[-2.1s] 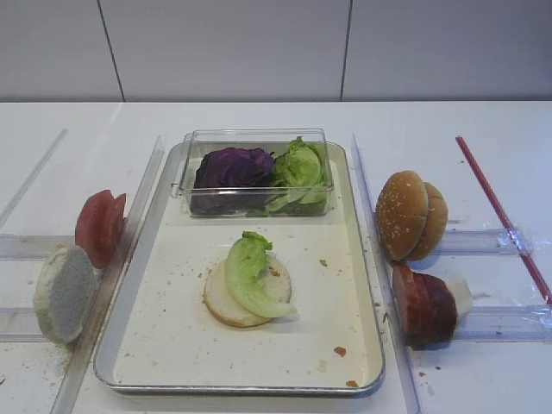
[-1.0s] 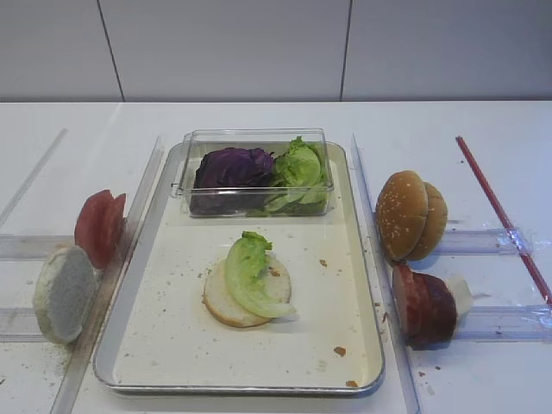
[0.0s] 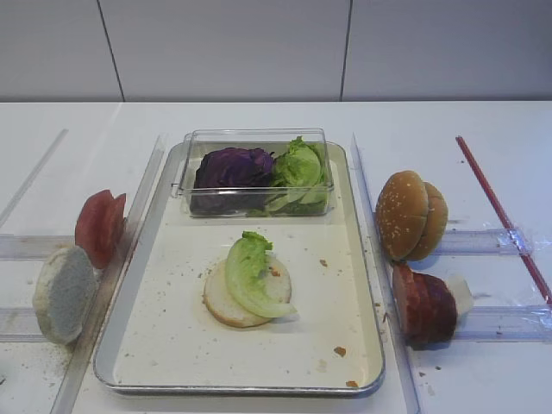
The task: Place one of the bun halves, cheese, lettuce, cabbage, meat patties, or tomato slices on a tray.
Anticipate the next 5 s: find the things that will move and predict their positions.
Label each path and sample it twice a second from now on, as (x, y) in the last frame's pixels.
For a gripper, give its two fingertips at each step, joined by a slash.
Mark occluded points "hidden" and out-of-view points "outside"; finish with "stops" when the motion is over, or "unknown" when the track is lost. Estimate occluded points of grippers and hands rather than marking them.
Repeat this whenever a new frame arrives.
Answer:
robot's left gripper: outside outside outside outside (11, 155)/(49, 156) (89, 168)/(124, 169) (99, 193)/(133, 195) (109, 221)/(142, 224) (110, 230)/(138, 233) (113, 228)/(117, 229) (112, 226)/(116, 226)

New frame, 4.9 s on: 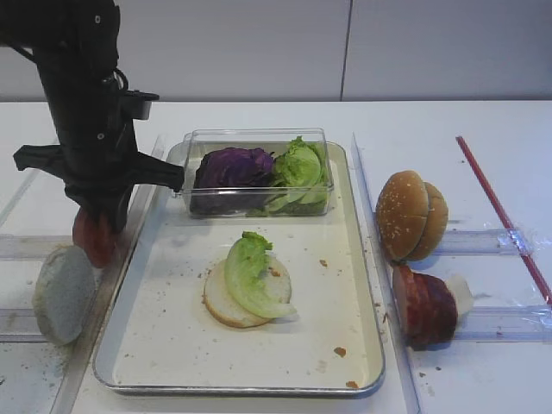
red tomato slice: (104, 229) (109, 208) (110, 175) (146, 202) (181, 229) (229, 249) (245, 254) (255, 257) (254, 261) stops
robot's left gripper: (112, 228)/(116, 228) (115, 198)/(118, 198) (113, 172)/(117, 172) (139, 171)/(143, 171) (183, 221)/(186, 220) (234, 254)/(237, 254) (254, 252)/(257, 251) (264, 259)/(266, 257) (261, 262)/(263, 260) (258, 264)/(260, 262) (257, 264)/(261, 262)

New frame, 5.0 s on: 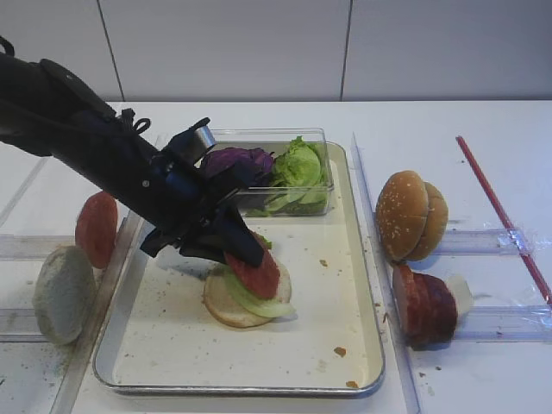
red tomato slice: (251, 264) (250, 272) (247, 278) stops
robot's left gripper: (257, 264)/(261, 262) (250, 275)/(262, 268) (240, 288)/(253, 279) (228, 286)/(242, 278) (208, 264)/(223, 258) (206, 252)/(221, 246) (135, 219)/(153, 218) (86, 190)/(104, 190) (11, 159)/(30, 160) outside outside

